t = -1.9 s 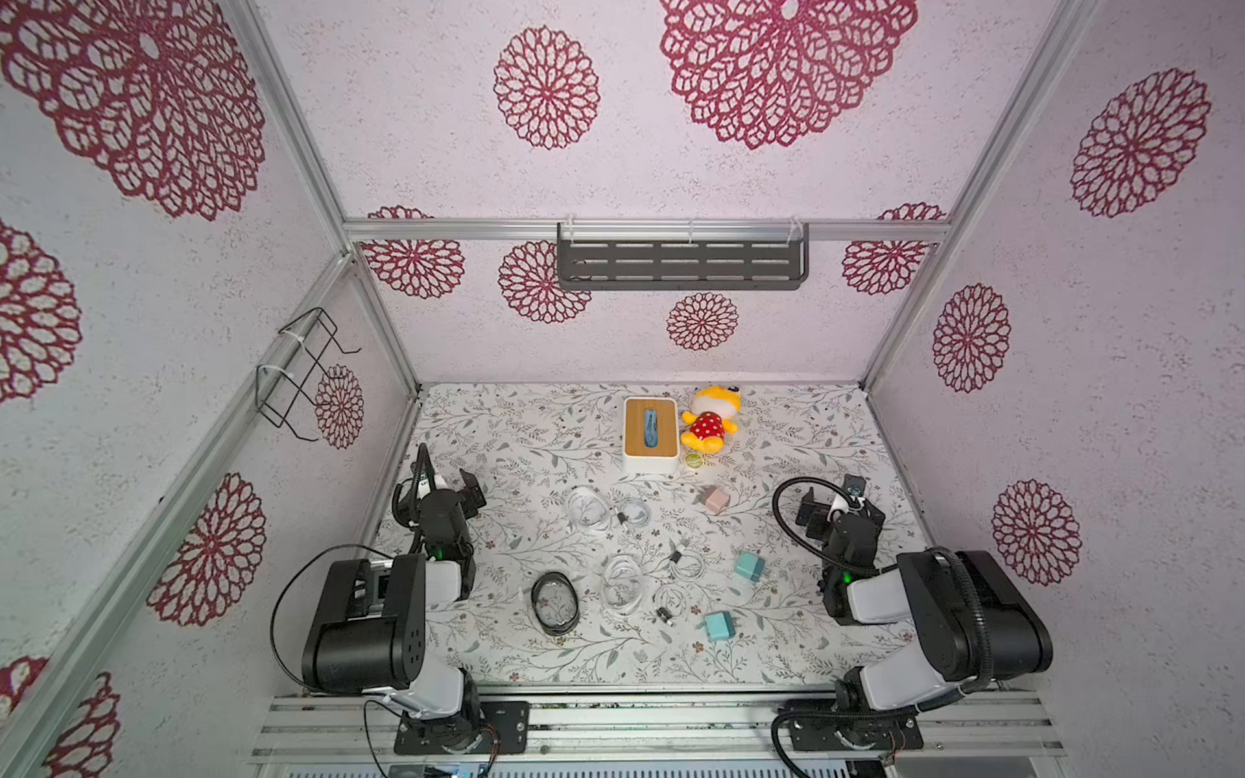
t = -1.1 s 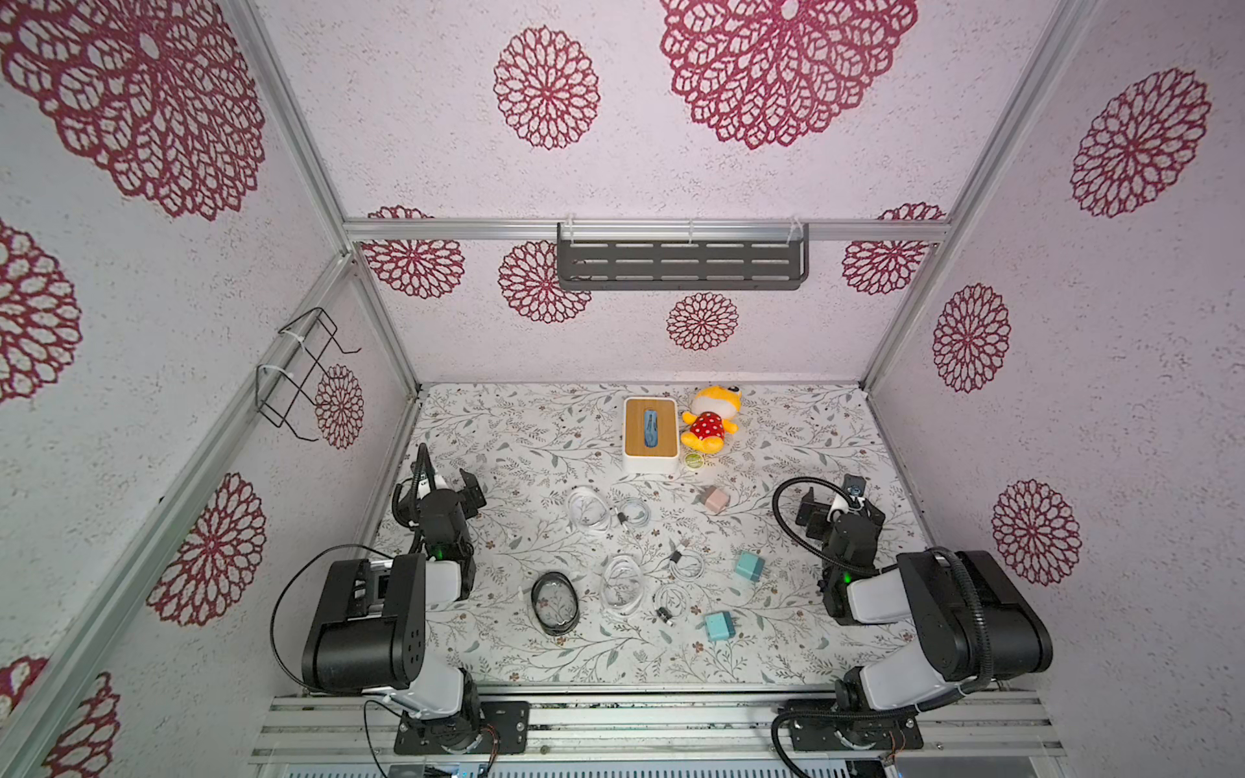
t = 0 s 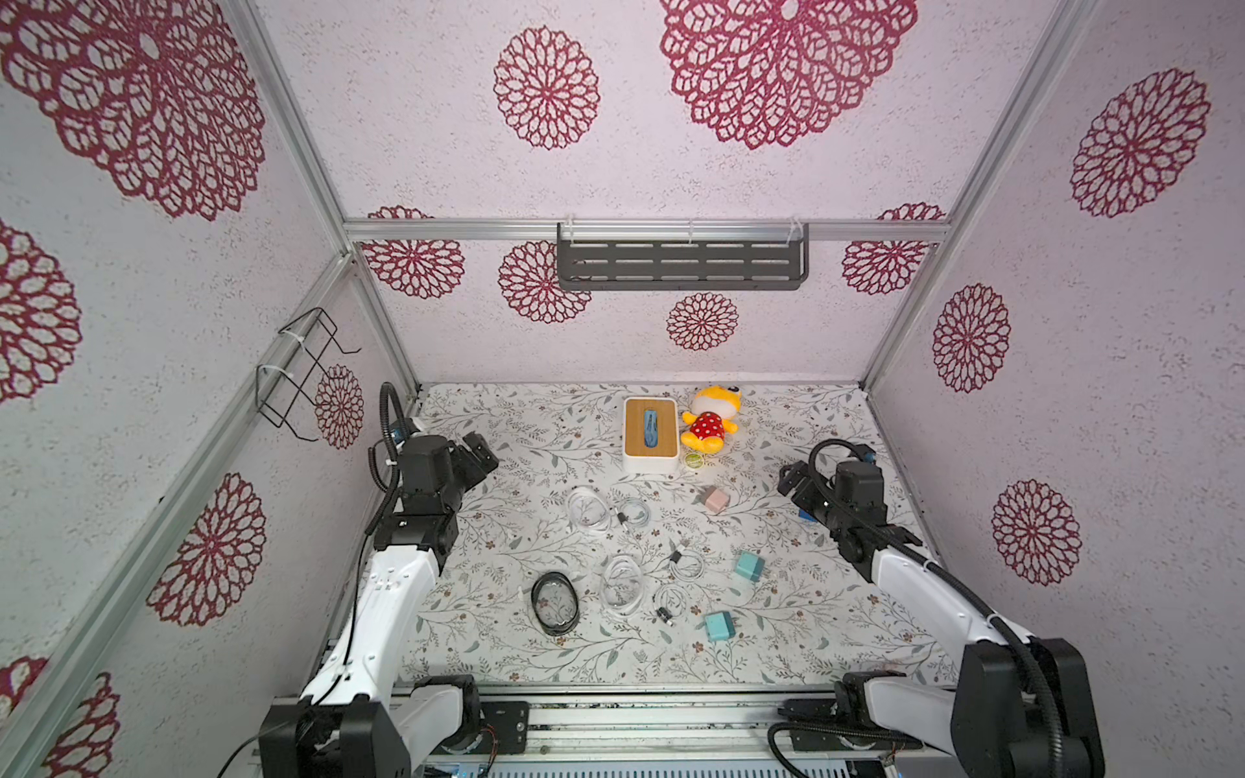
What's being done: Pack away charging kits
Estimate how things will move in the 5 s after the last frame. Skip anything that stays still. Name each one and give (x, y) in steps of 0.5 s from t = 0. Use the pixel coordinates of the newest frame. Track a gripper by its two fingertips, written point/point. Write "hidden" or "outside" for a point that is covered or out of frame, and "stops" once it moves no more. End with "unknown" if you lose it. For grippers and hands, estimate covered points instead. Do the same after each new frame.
robot's left gripper: (438, 468)/(479, 438) (414, 507)/(449, 464) (469, 489)/(515, 454) (553, 500)/(595, 482) (576, 504)/(610, 493) (572, 509)/(606, 498) (579, 512)/(599, 506) (586, 512)/(587, 512) (571, 482)/(573, 482) (549, 463)/(551, 462) (537, 459)/(540, 458)
robot's right gripper: (782, 470)/(817, 497) (687, 488)/(728, 495) (674, 496)/(712, 497) (700, 483)/(738, 485) (706, 484)/(744, 487) (701, 490)/(738, 493) (699, 492)/(735, 495) (696, 495)/(726, 499) (678, 508)/(700, 512) (644, 508)/(665, 508) (642, 514)/(657, 512)

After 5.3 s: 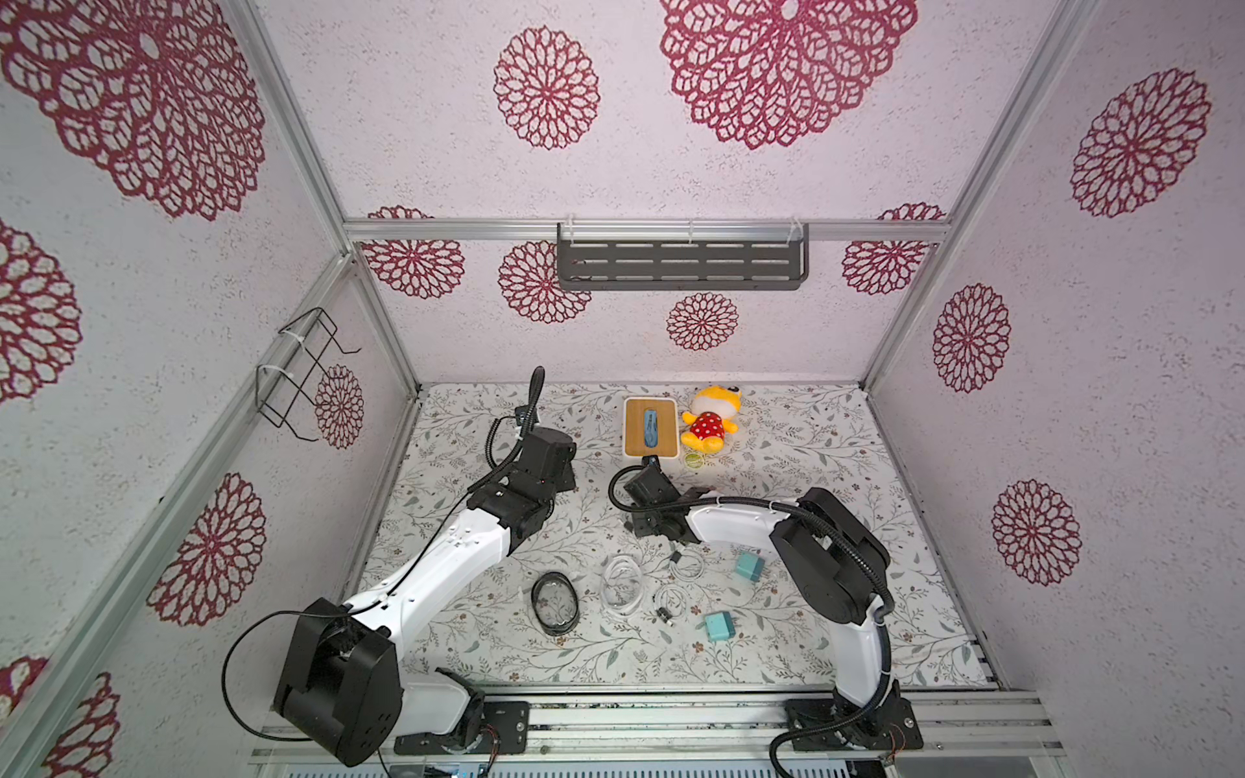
clear plastic pouch: (580, 500) (590, 489) (605, 471) (607, 471) (609, 473) (611, 473) (612, 473) (610, 476) (603, 482) (592, 492) (582, 502)
coiled white cable with black tie: (634, 519) (636, 507) (636, 475) (623, 480) (617, 480) (614, 478) (612, 477) (610, 478) (603, 484) (593, 494) (584, 504)
robot's left gripper: (544, 456)/(546, 456) (574, 461)/(577, 461) (595, 469)/(597, 469) (609, 471)/(612, 471) (619, 473)/(621, 473) (627, 466)/(628, 465) (625, 467)/(626, 466) (617, 470)/(619, 470) (605, 471)/(607, 470) (595, 487)/(596, 486) (579, 493)/(581, 492)
robot's right gripper: (648, 513)/(654, 513) (671, 514)/(672, 514) (655, 466)/(657, 466) (642, 475)/(644, 475) (643, 476)/(644, 476) (643, 473)/(644, 473) (652, 473)/(654, 474) (644, 470)/(660, 472) (666, 469)/(694, 473) (693, 479)/(728, 486) (684, 463)/(723, 470)

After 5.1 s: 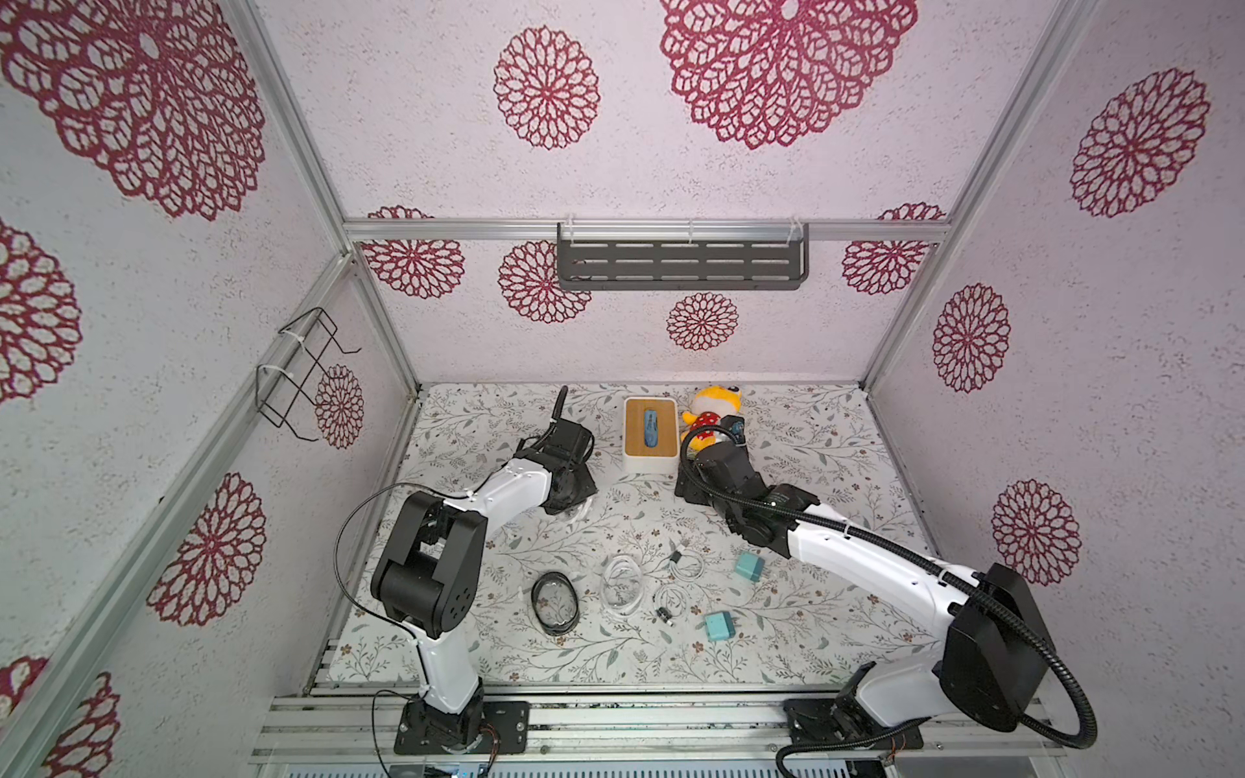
robot's left gripper: (575, 495)/(577, 495) (576, 497)/(584, 493) (544, 491)/(586, 470) (482, 528)/(517, 494) (489, 500)/(522, 469) (512, 499)/(542, 470) (522, 497)/(551, 469) (536, 498)/(563, 470) (550, 505)/(574, 475) (557, 500)/(579, 471) (569, 498)/(588, 472)
robot's right gripper: (680, 467)/(720, 474) (665, 478)/(705, 484) (648, 483)/(687, 488) (599, 458)/(632, 458) (596, 484)/(623, 483) (585, 488)/(606, 487) (592, 490)/(594, 490) (595, 494)/(597, 494) stops

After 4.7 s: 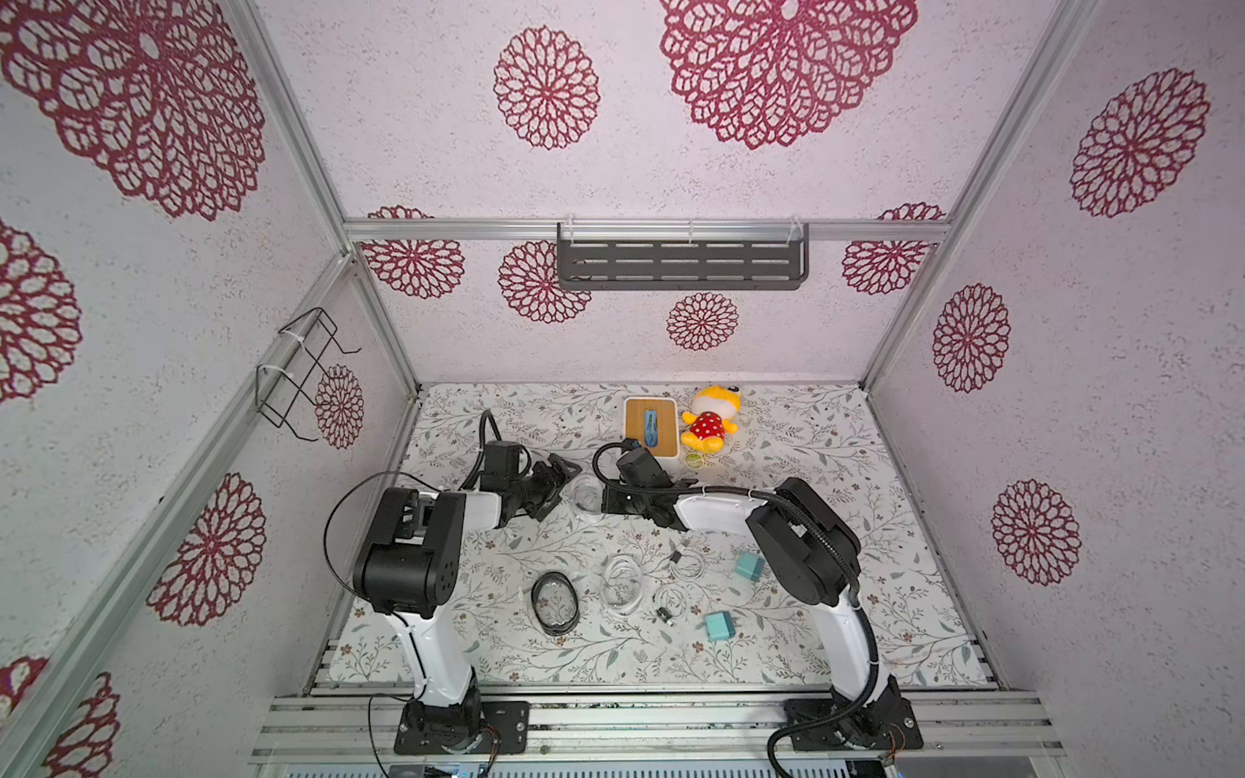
robot's left gripper: (561, 498)/(581, 470) (573, 496)/(589, 473) (577, 493)/(594, 466) (550, 502)/(579, 473) (566, 484)/(611, 472) (570, 492)/(611, 493) (566, 490)/(601, 492) (567, 490)/(597, 491) (577, 492)/(583, 492) (569, 478)/(596, 476) (560, 483)/(589, 484)
robot's right gripper: (605, 494)/(606, 494) (604, 493)/(605, 493) (600, 491)/(601, 491) (603, 487)/(622, 488) (682, 462)/(723, 466) (693, 475)/(737, 476) (685, 479)/(728, 479) (683, 486)/(725, 486) (684, 487)/(726, 487) (689, 482)/(731, 481) (681, 489)/(721, 488)

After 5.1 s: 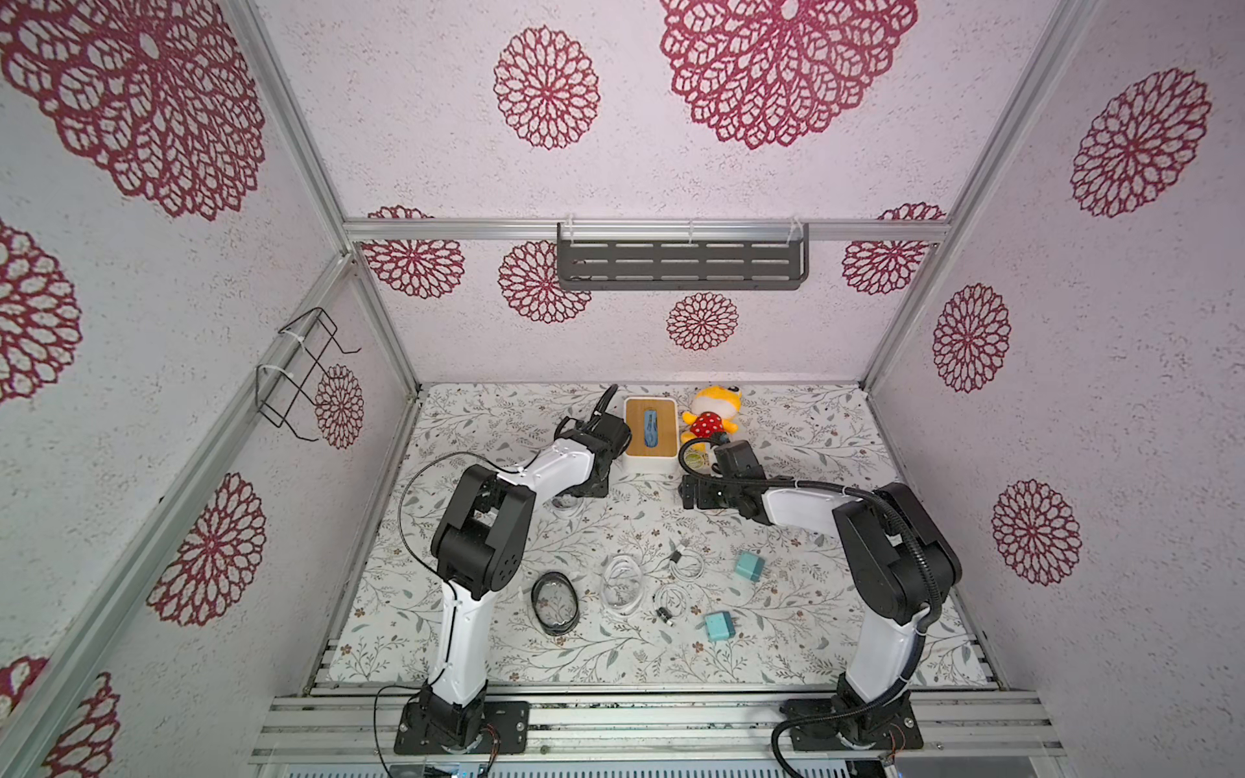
clear plastic pouch: (566, 498) (563, 498) (560, 498) (557, 499) (555, 499) (559, 503) (582, 505) (591, 504) (598, 503) (604, 501) (610, 499)
coiled white cable with black tie: (566, 500) (563, 500) (560, 500) (557, 500) (555, 501) (559, 505) (582, 507) (591, 506) (598, 505) (604, 503) (610, 501)
robot's left gripper: (559, 485)/(587, 486) (565, 485)/(572, 486) (550, 486)/(569, 487) (542, 489)/(561, 492) (548, 492)/(550, 493) (559, 480)/(561, 480) (582, 480)/(584, 480) (589, 483)/(591, 483) (607, 484)/(609, 484) (620, 483)/(621, 483) (617, 480)/(619, 479)
robot's right gripper: (681, 489)/(721, 488) (679, 489)/(719, 488) (679, 488)/(718, 487) (678, 489)/(717, 487) (677, 490)/(716, 489) (667, 498)/(704, 495) (672, 507)/(700, 505) (679, 504)/(697, 504) (652, 469)/(668, 471) (629, 481)/(644, 483) (629, 493)/(645, 495)

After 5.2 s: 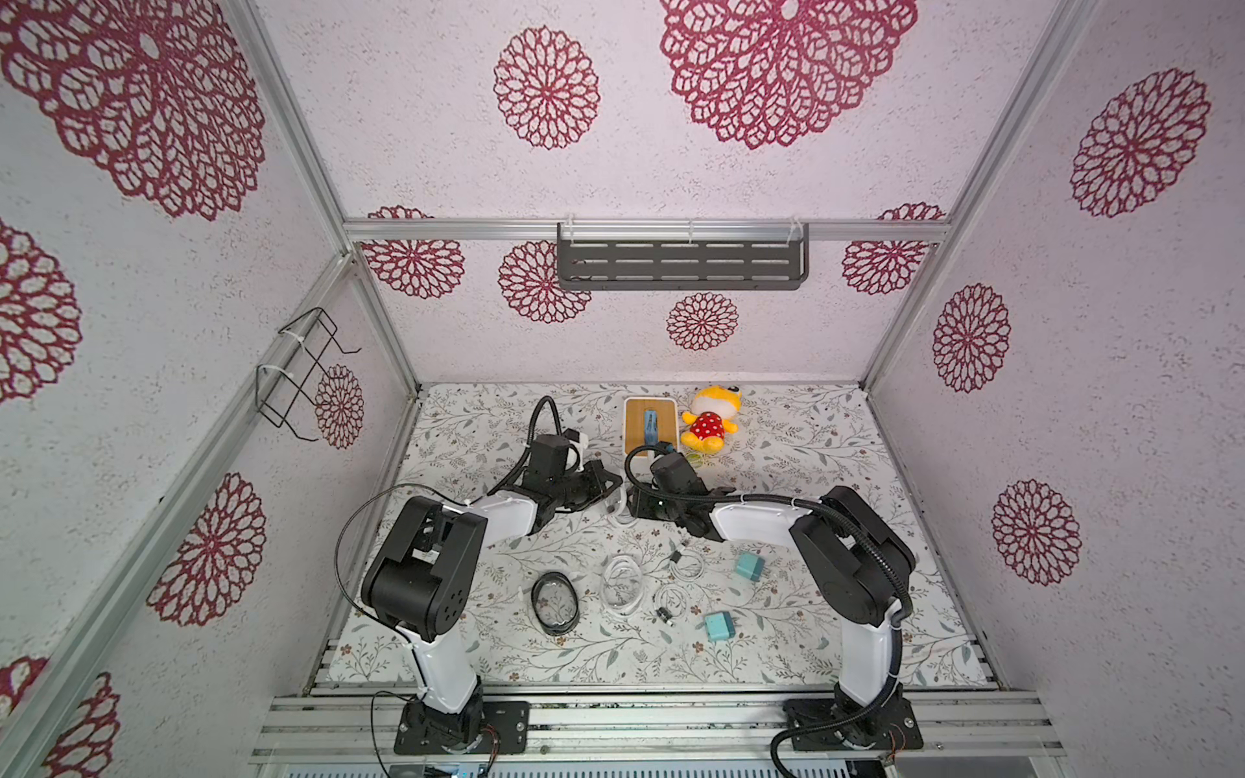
robot's left gripper: (619, 481)/(621, 480) (622, 477)/(623, 477) (619, 477)/(620, 477) (591, 490)/(620, 471) (545, 475)/(579, 455) (557, 500)/(583, 473) (576, 489)/(604, 466) (584, 491)/(613, 470) (585, 500)/(614, 479) (596, 496)/(622, 475) (608, 493)/(633, 473)
robot's right gripper: (625, 498)/(641, 500) (620, 498)/(637, 498) (616, 495)/(642, 496) (641, 484)/(671, 485) (633, 464)/(659, 465) (632, 492)/(644, 493) (626, 491)/(644, 493) (631, 487)/(633, 487) (644, 485)/(645, 485) (647, 495)/(649, 495) (646, 496)/(648, 496)

